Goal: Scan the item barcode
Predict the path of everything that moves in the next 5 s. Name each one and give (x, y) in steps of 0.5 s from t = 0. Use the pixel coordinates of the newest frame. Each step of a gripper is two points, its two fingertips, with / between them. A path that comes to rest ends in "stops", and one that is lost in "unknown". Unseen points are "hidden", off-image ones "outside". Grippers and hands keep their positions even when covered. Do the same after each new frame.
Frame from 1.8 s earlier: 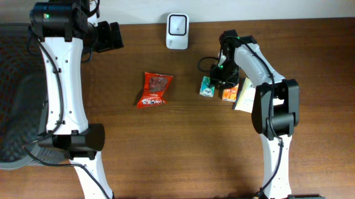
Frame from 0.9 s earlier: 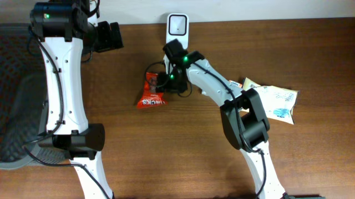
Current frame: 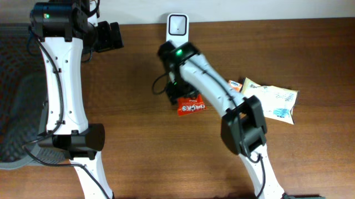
red snack bag: (190, 99) (190, 99) (177, 82) (179, 71) (194, 34) (234, 36) (300, 70) (353, 98) stops
teal tissue pack: hidden (210, 86) (210, 86) (210, 86) (210, 86) (210, 86) (210, 86) (210, 86) (182, 88) (163, 89) (155, 90)
orange tissue pack: (232, 91) (232, 91) (232, 91) (232, 91) (232, 91) (232, 91) (232, 91) (232, 91) (199, 92) (176, 93) (169, 94)
large pale yellow packet: (266, 101) (266, 101) (266, 101) (266, 101) (266, 101) (266, 101) (266, 101) (266, 101) (233, 98) (210, 98) (203, 100)
right gripper: (174, 102)/(191, 96) (179, 109)/(191, 109) (179, 81)/(180, 85) (180, 69)/(182, 72) (190, 32)/(194, 33) (197, 16)/(202, 17) outside (331, 50)/(348, 65) (246, 71)/(257, 80) (205, 80)/(209, 89) (222, 82)/(220, 91)

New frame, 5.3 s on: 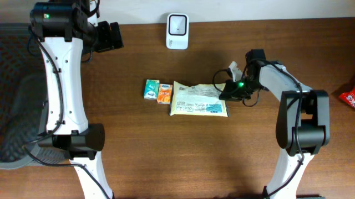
large pale yellow packet: (199, 100) (256, 78) (254, 93) (235, 96) (229, 90) (183, 43) (233, 27) (298, 50) (329, 92) stops
right gripper: (222, 92)/(220, 97) (261, 65)/(261, 71) (231, 86)/(236, 88) (231, 72)/(257, 98) (225, 82)/(232, 94) (182, 44)/(186, 52) (226, 28)/(230, 33) (299, 47)/(303, 51) (323, 85)/(325, 90) (253, 84)/(255, 93) (183, 83)/(184, 96)

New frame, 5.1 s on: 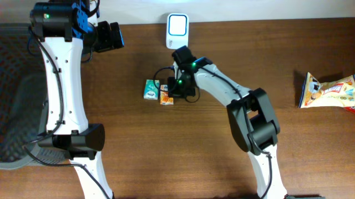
teal tissue pack: (151, 90) (151, 90) (151, 90) (151, 90) (151, 90) (151, 90) (156, 86) (163, 80) (168, 75) hidden hidden
orange tissue pack: (167, 95) (165, 90) hidden hidden (346, 71) (335, 73) (328, 75) stops
right gripper: (169, 83)/(170, 97) (170, 87)/(169, 91) (190, 7)/(196, 6) (227, 4)/(234, 3) (302, 41)/(308, 47) (312, 53)/(325, 66) (262, 52)/(275, 64) (213, 64)/(219, 73) (174, 70)/(174, 75) (178, 47)/(181, 50) (182, 24)/(188, 26)

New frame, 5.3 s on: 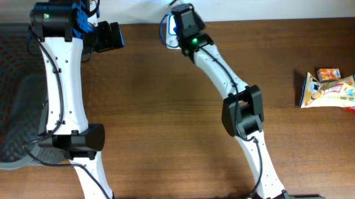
right gripper: (184, 10)/(192, 11) (339, 69)/(348, 72) outside outside outside (242, 119)/(254, 132) (250, 116)/(278, 113) (251, 115)/(281, 113) (250, 117)/(281, 115) stops

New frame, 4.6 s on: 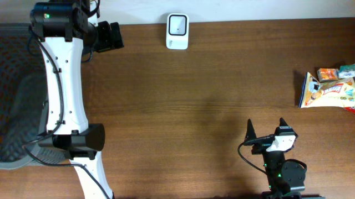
left gripper: (122, 46)/(118, 23) (123, 46)/(119, 23) (114, 87)/(135, 81) (104, 117)/(136, 118) (92, 123)/(125, 122) (87, 125)/(120, 123) stops

